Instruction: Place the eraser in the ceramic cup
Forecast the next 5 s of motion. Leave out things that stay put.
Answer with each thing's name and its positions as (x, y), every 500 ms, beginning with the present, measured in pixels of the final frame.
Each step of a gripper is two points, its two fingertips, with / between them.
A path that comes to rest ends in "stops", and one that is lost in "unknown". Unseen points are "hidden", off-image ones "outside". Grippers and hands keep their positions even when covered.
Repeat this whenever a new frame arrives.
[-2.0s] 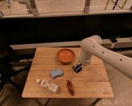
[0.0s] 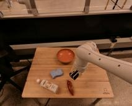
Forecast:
black and white striped eraser: (77, 72) (77, 72) (76, 71) (75, 69) (74, 67) (74, 64) (76, 61) (77, 61) (79, 60) (81, 59) (82, 59)
robot's right gripper: (77, 75)/(76, 74) (77, 75)/(76, 74) (76, 73)/(75, 73) (75, 72)/(74, 71) (74, 69)/(73, 68) (74, 66)/(73, 66) (75, 64)/(74, 64) (77, 63)/(76, 63) (79, 62)/(78, 62) (80, 62)/(79, 61) (80, 62)/(79, 61)

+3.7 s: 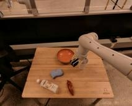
black and white striped eraser: (78, 60) (80, 59) (81, 59) (82, 59) (82, 60) (82, 60) (82, 60) (82, 60) (83, 61) (84, 62) (84, 62)
robot's right gripper: (77, 63)/(77, 62) (79, 62)/(79, 61) (80, 62)/(79, 61) (80, 62)/(80, 61) (81, 62)/(80, 61) (81, 62)/(80, 61) (81, 62)/(80, 61) (83, 64)/(78, 60) (86, 66)/(76, 57) stops

